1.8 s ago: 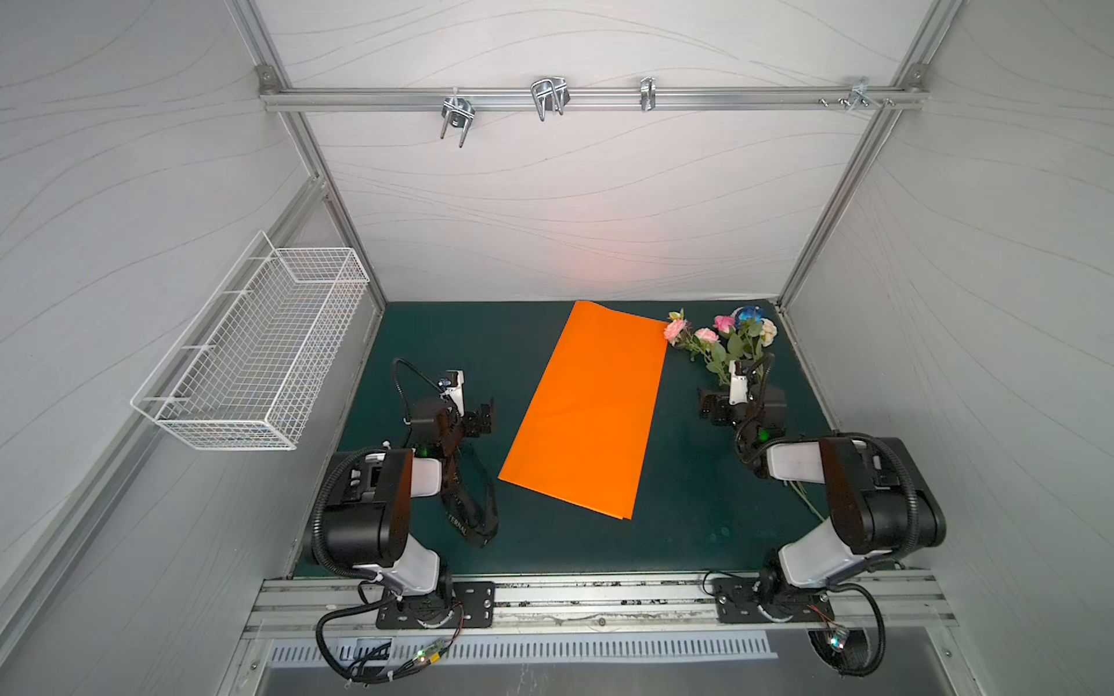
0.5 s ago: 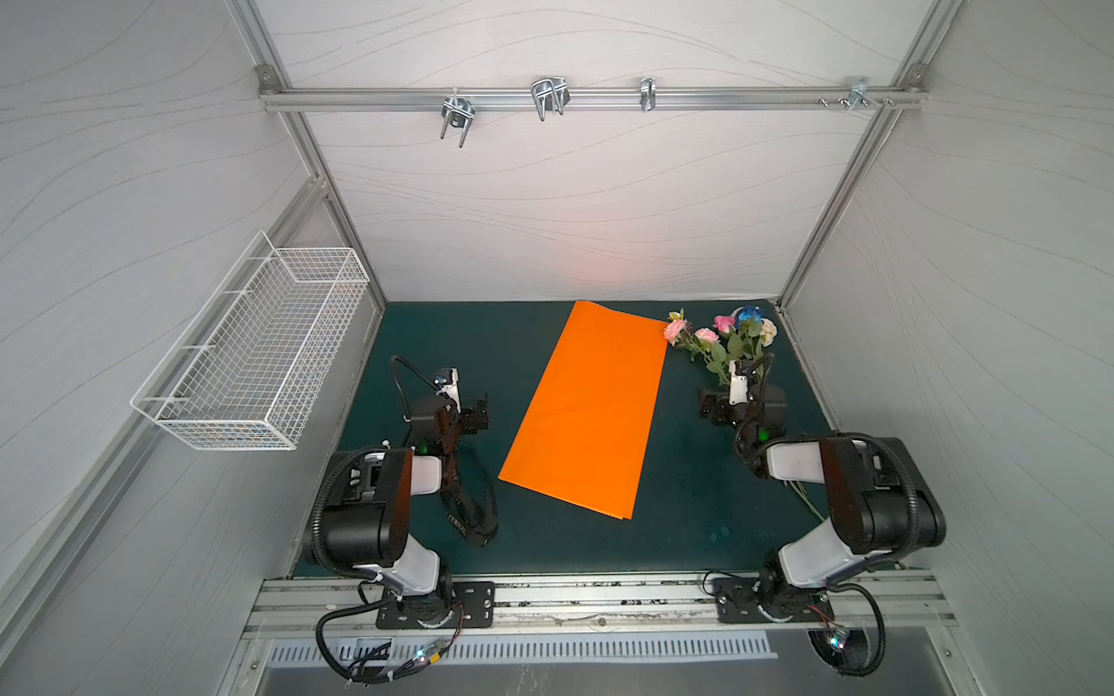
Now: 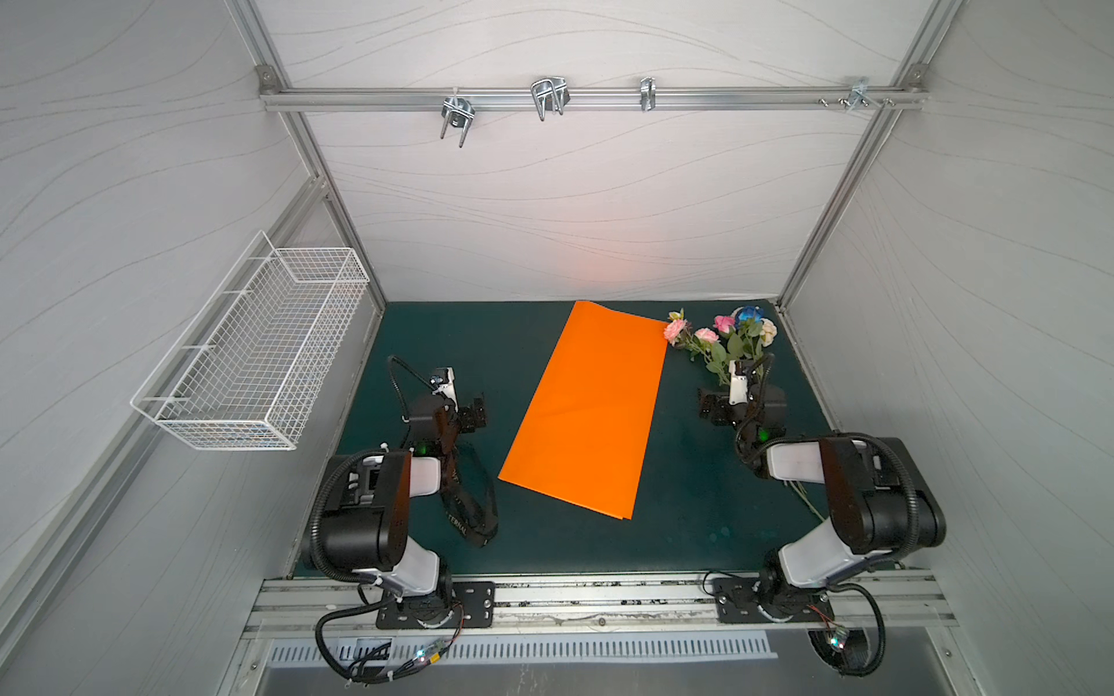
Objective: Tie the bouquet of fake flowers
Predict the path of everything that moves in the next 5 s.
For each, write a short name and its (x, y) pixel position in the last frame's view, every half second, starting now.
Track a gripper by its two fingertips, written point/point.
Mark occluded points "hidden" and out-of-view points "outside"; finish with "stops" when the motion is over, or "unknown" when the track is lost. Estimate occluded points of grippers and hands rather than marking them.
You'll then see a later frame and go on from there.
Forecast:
robot's left gripper: (442, 396)/(481, 394) (424, 376)/(465, 365) (485, 388)/(515, 374) (522, 403)/(542, 394) (545, 407)/(555, 403) (548, 408)/(552, 407) (552, 410)/(554, 409) (551, 410)/(556, 408) (536, 397)/(564, 395) (590, 458)/(613, 503) (606, 442)/(624, 478)
robot's right gripper: (702, 389)/(740, 388) (722, 368)/(764, 373) (677, 410)/(714, 422) (639, 450)/(676, 462) (634, 432)/(669, 448) (627, 418)/(661, 435) (610, 409)/(632, 424) (618, 402)/(635, 413) (624, 408)/(629, 410) stops

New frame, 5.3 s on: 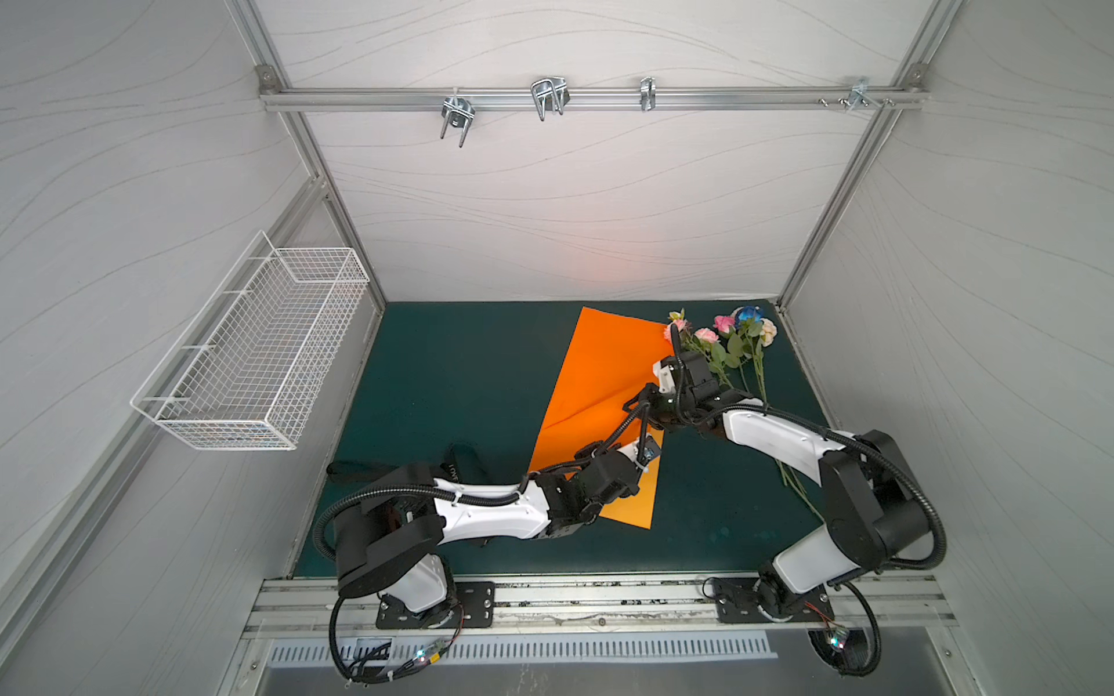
orange wrapping paper: (604, 418) (622, 430) (630, 439) (595, 424) (580, 418) (572, 412) (561, 403) (549, 392) (545, 386) (560, 386) (566, 387)
robot's left gripper: (620, 443)/(620, 444) (638, 423)/(638, 423) (586, 403)/(586, 403) (545, 403)/(546, 403) (542, 402)/(542, 402) (533, 393)/(534, 393) (464, 369)/(465, 369) (456, 362)/(456, 362) (438, 368)/(438, 368) (438, 379)/(438, 379) (444, 376)/(444, 376)
robot's right gripper: (625, 406)/(632, 410) (704, 373)/(727, 388) (657, 436)/(678, 442) (639, 436)/(654, 439) (615, 438)/(630, 437) (594, 432)/(608, 428) (596, 436)/(610, 431) (606, 449)/(620, 445) (611, 454)/(632, 451) (614, 478)/(636, 488) (607, 471)/(621, 480)

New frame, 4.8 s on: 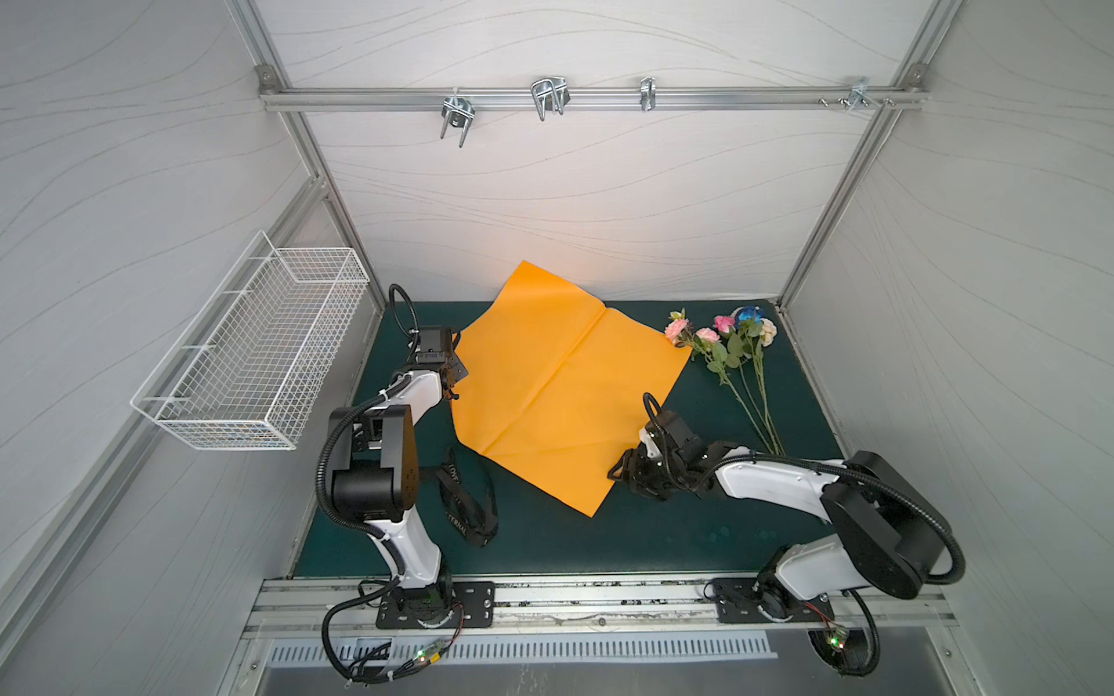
orange wrapping paper: (564, 386) (570, 388) (599, 390) (625, 398) (618, 409) (618, 409) (612, 413) (598, 419) stops
cream flower stem: (762, 376) (762, 376) (762, 376) (762, 376) (762, 376) (762, 376) (762, 376) (767, 373) (777, 367) (789, 350) (774, 372)
blue rose: (757, 376) (757, 376) (757, 376) (757, 376) (757, 376) (757, 376) (757, 376) (763, 374) (779, 371) (794, 356) (775, 379)
robot's left gripper: (441, 373)/(441, 373) (449, 377)/(449, 377) (479, 366)/(479, 366) (497, 366)/(497, 366) (495, 367)/(495, 367) (487, 373)/(504, 365) (466, 370)/(500, 357) (447, 364)/(484, 348) (448, 395)/(485, 375) (467, 408)/(504, 389) (476, 408)/(512, 390)
robot's right gripper: (609, 475)/(629, 486) (607, 465)/(607, 465) (623, 490)/(623, 490) (638, 514)/(641, 515) (651, 482)/(678, 489) (742, 404)/(769, 419) (766, 403)/(784, 413) (761, 397)/(769, 401) (771, 395)/(772, 396) (793, 366)/(794, 366) (773, 386)/(774, 387)

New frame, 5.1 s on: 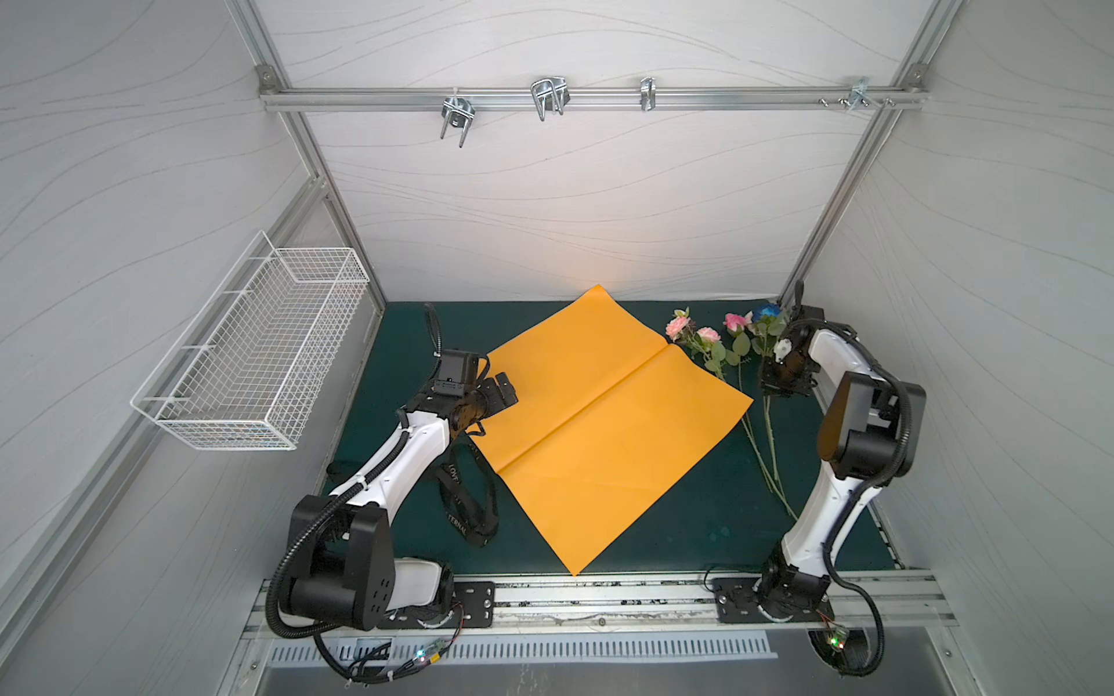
cream flower stem: (769, 379) (771, 372) (741, 322) (657, 337) (582, 351) (576, 357) stops
blue rose: (769, 386) (755, 391) (755, 391) (755, 391) (755, 391) (755, 391) (755, 391) (755, 391) (755, 391) (768, 385) (718, 333)
light pink flower stem: (729, 398) (729, 398) (729, 398) (729, 398) (729, 398) (729, 398) (729, 398) (729, 398) (729, 398) (729, 397) (698, 396)
robot's left gripper: (476, 408)/(512, 390) (477, 408)/(513, 391) (479, 407)/(514, 389) (483, 406)/(518, 388) (483, 405)/(518, 388) (485, 406)/(520, 388) (497, 410)/(533, 395) stops
robot's right gripper: (767, 393)/(769, 393) (775, 380)/(776, 380) (735, 346)/(736, 346) (607, 353)/(608, 353) (581, 363)/(581, 363) (569, 369)/(581, 373) (620, 344)/(636, 350) (753, 375)/(769, 383) (757, 399)/(776, 405) (773, 400)/(774, 400) (720, 338)/(720, 338)

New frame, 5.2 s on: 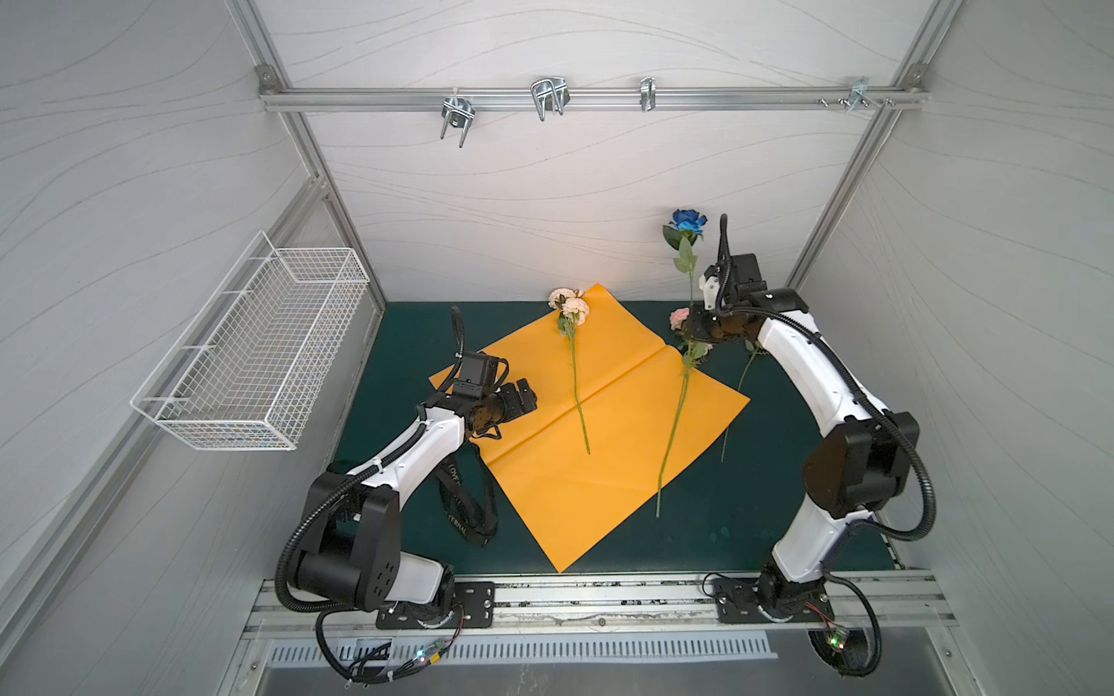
blue rose: (691, 308) (626, 333) (595, 345) (595, 353) stops
light pink flower stem: (682, 395) (682, 395) (682, 395) (682, 395) (682, 395) (682, 395) (677, 386) (664, 364) (650, 341) (616, 331) (588, 337)
robot's left gripper: (500, 413)/(535, 398) (500, 412)/(536, 397) (500, 413)/(535, 398) (500, 415)/(536, 400) (500, 413)/(536, 398) (503, 414)/(539, 400) (509, 428)/(545, 415) stops
robot's right gripper: (690, 330)/(691, 330) (616, 347)/(616, 347) (594, 352)/(594, 352) (588, 362)/(595, 364) (601, 349)/(620, 353) (670, 387)/(689, 391) (682, 384)/(697, 388) (689, 376)/(691, 377) (686, 335)/(688, 335) (606, 321)/(607, 321) (585, 326)/(586, 326)

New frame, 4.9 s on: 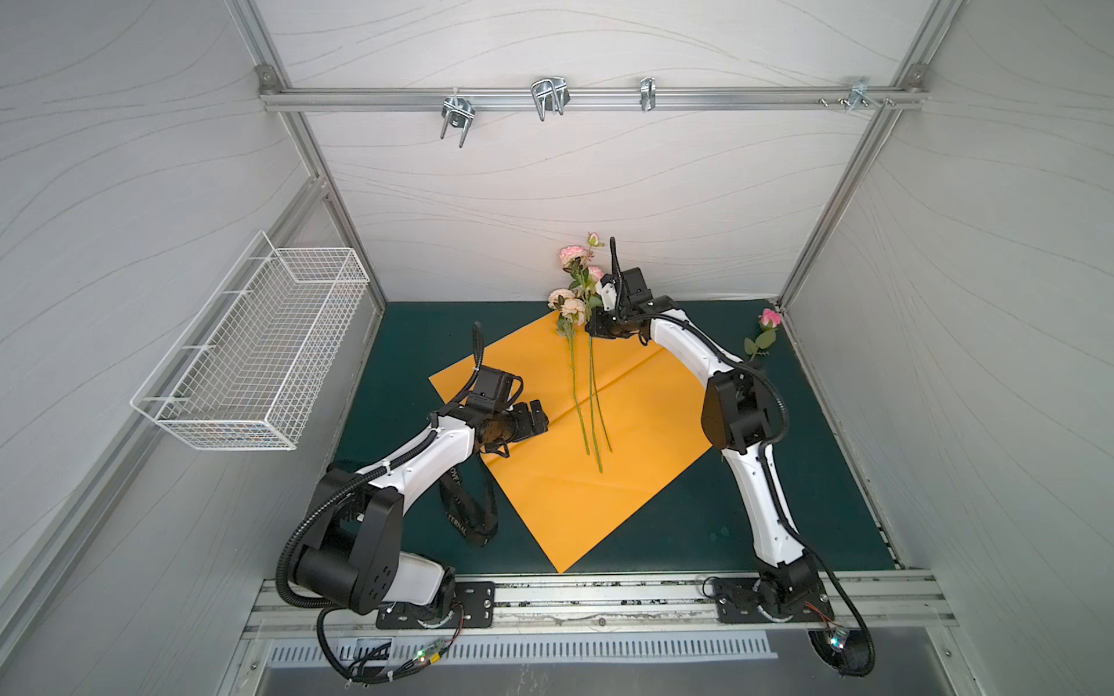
deep pink rosebud: (748, 372) (748, 372) (748, 372) (748, 372) (748, 372) (748, 372) (748, 372) (748, 372) (748, 372) (755, 376) (750, 322)
robot's right gripper: (587, 326)/(589, 327) (583, 330)/(585, 331) (583, 341)/(584, 341) (583, 341)/(585, 341) (581, 337)/(593, 341) (616, 332)/(632, 335) (740, 361)/(758, 369) (738, 366)/(752, 371) (739, 375)/(748, 379) (758, 377)/(758, 377) (713, 319)/(713, 319)

